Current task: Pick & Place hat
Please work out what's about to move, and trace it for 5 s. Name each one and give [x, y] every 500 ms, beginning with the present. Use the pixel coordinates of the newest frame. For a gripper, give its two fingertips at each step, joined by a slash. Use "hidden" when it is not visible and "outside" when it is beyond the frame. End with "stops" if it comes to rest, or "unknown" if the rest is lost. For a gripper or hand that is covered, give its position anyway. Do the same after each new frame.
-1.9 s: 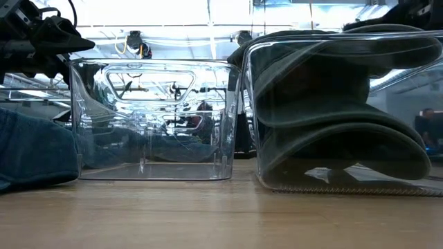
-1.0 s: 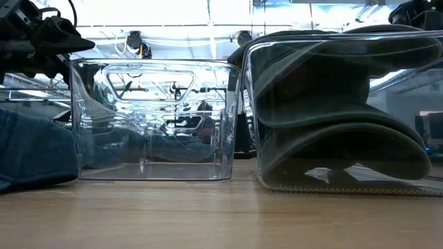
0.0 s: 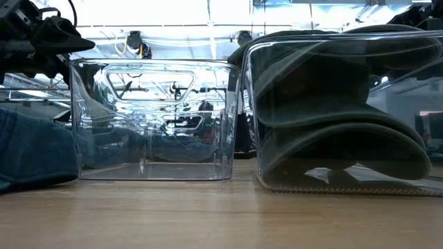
blue denim cap: [111, 147] [111, 147] [111, 147] [111, 147] [111, 147] [111, 147] [111, 147] [111, 148] [112, 142] [119, 110] [120, 78]
robot's left gripper: [108, 65]/[93, 45] [108, 65]/[93, 45] [108, 65]/[93, 45] [113, 58]/[100, 39] [118, 80]/[113, 64] [110, 105]/[108, 91] [104, 127]/[105, 121] [98, 153]/[97, 153] [104, 142]/[104, 142] [120, 82]/[120, 82] [129, 28]/[129, 28]

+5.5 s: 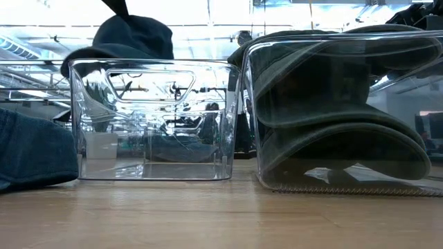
blue denim cap: [121, 47] [121, 46] [147, 32] [163, 38] [171, 56] [168, 72] [168, 78] [167, 102] [166, 136] stops
robot's left gripper: [128, 22]/[128, 22] [130, 22]/[130, 22] [152, 5]/[152, 5] [171, 4]/[171, 4] [177, 19]/[177, 19] [176, 36]/[176, 36] [171, 37]/[172, 37] [171, 39]/[173, 38] [173, 38]/[175, 36] [175, 37]/[175, 36] [205, 53]/[205, 52]

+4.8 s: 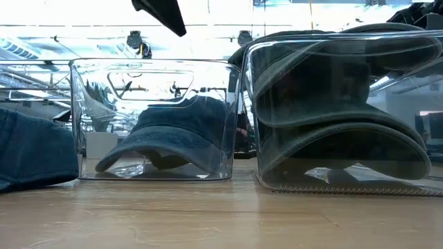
robot's left gripper: [183, 34]/[183, 33] [208, 90]/[208, 89] [196, 118]/[197, 117] [191, 75]/[191, 74] outside outside outside outside outside outside outside

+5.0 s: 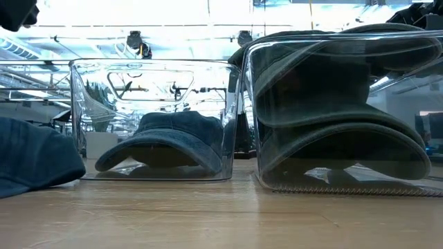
blue denim cap: [21, 156] [21, 155] [19, 153] [18, 146] [21, 132] [27, 114] [32, 97] [36, 72] [37, 43] [41, 19] [48, 3]

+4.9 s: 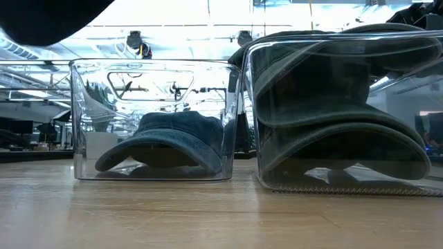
blue denim cap: [45, 3] [62, 0] [114, 0] [142, 0] [156, 7] [159, 31] [163, 51] [165, 59] [170, 60] [167, 77] [166, 92]
robot's left gripper: outside outside outside outside outside outside [156, 22]/[156, 22] [157, 29]/[157, 29] [166, 23]/[166, 23] [158, 50]/[158, 50] [159, 67]/[159, 67]

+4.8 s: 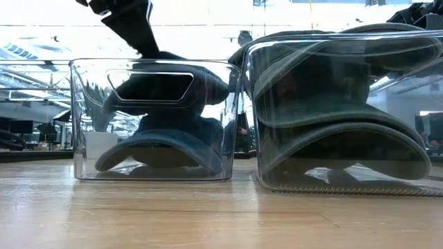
blue denim cap: [166, 89] [166, 96] [166, 98] [166, 119] [167, 130] [167, 130] [170, 130] stops
clear plastic bin of green caps: [350, 113] [350, 113] [350, 113] [350, 113] [350, 113] [351, 112] [355, 112] [359, 112] stops
robot's left gripper: [159, 61]/[159, 62] [154, 75]/[154, 75] [157, 74]/[157, 74] [155, 83]/[155, 83] [153, 115]/[153, 116] [157, 111]/[155, 112] [163, 98]/[160, 98] [155, 97]/[152, 97] [166, 32]/[165, 28] [176, 19]/[179, 18] [170, 78]/[180, 73]

